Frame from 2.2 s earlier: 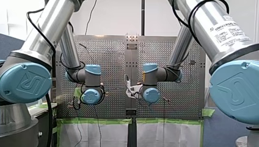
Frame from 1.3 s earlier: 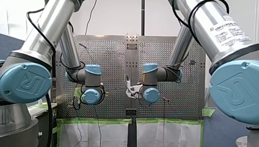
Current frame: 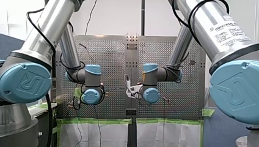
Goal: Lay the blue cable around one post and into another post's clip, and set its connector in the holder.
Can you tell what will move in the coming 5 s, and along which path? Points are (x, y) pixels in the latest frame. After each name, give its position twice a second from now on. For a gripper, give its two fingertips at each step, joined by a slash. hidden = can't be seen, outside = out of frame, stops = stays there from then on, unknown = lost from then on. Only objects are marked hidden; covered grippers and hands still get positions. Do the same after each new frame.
blue cable: (104, 97) (104, 97) (104, 97) (104, 98) (103, 99) (101, 98) (101, 94) (101, 86) (101, 78) (99, 73) (97, 68)
left gripper: (102, 88)/(102, 91) (102, 88)/(102, 91) (102, 90)/(102, 92) (103, 92)/(103, 94) (104, 94)/(103, 96) (101, 94)/(101, 97) (100, 90)/(100, 92) (101, 77)/(101, 80) (100, 64)/(100, 66) (96, 54)/(96, 56) (92, 44)/(92, 46)
right gripper: (144, 89)/(144, 91) (144, 89)/(144, 91) (143, 89)/(143, 92) (141, 91)/(141, 94) (134, 94)/(134, 96) (132, 91)/(132, 94) (134, 81)/(134, 83) (135, 66)/(135, 68) (137, 54)/(137, 57) (136, 48)/(136, 51) (135, 43)/(135, 45)

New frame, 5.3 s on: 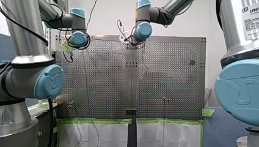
blue cable: (96, 67) (93, 65) (90, 65) (88, 65) (86, 66) (84, 66) (83, 67) (83, 68) (83, 70) (85, 70) (88, 68)
left gripper: (89, 39)/(89, 41) (84, 35)/(84, 37) (80, 32)/(80, 35) (78, 30)/(78, 32) (76, 32)/(76, 34) (74, 36)/(74, 38) (73, 41)/(73, 43) (72, 45)/(71, 48) (72, 51)/(71, 54) (73, 55)/(72, 57) (74, 55)/(73, 57)
right gripper: (134, 41)/(134, 43) (129, 39)/(129, 41) (124, 39)/(124, 41) (120, 41)/(120, 44) (115, 42)/(115, 44) (114, 33)/(114, 36) (113, 27)/(113, 29) (111, 30)/(111, 33) (113, 36)/(113, 39) (122, 39)/(122, 41) (132, 39)/(132, 41)

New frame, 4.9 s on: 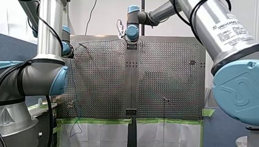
blue cable: (87, 69) (91, 67) (96, 67) (100, 67) (101, 70) (103, 72) (106, 74) (111, 77) (115, 81) (118, 83) (121, 81)
left gripper: (74, 55)/(72, 57) (76, 56)/(75, 58) (77, 56)/(76, 58) (76, 56)/(75, 58) (76, 56)/(75, 58) (77, 56)/(76, 58) (78, 56)/(77, 58) (79, 56)/(78, 58) (80, 56)/(79, 58) (81, 57)/(79, 59) (82, 57)/(81, 59)
right gripper: (130, 38)/(130, 40) (139, 41)/(139, 44) (149, 48)/(149, 51) (157, 54)/(157, 57) (158, 66)/(158, 68) (161, 73)/(161, 75) (166, 82)/(166, 84) (174, 93)/(174, 96) (180, 104)/(180, 106) (182, 108)/(182, 111) (186, 108)/(186, 111)

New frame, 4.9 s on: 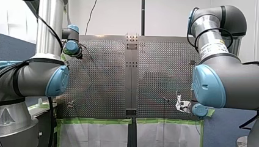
left gripper: (82, 57)/(81, 59) (82, 57)/(81, 59) (82, 57)/(81, 59) (82, 57)/(81, 59) (81, 55)/(80, 57) (81, 53)/(79, 55) (79, 51)/(78, 53) (77, 53)/(75, 54) (75, 55)/(74, 57) (78, 57)/(76, 59) (78, 57)/(77, 58)
right gripper: (185, 108)/(185, 110) (190, 111)/(190, 113) (190, 110)/(190, 113) (190, 110)/(190, 112) (190, 110)/(190, 112) stops

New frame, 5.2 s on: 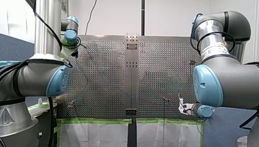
left gripper: (78, 56)/(76, 58) (80, 54)/(78, 55) (80, 51)/(78, 53) (79, 50)/(77, 51) (75, 49)/(74, 51) (74, 48)/(72, 49) (74, 51)/(72, 52) (74, 54)/(72, 55) (75, 55)/(73, 56) (74, 56)/(72, 58) (73, 57)/(71, 58)

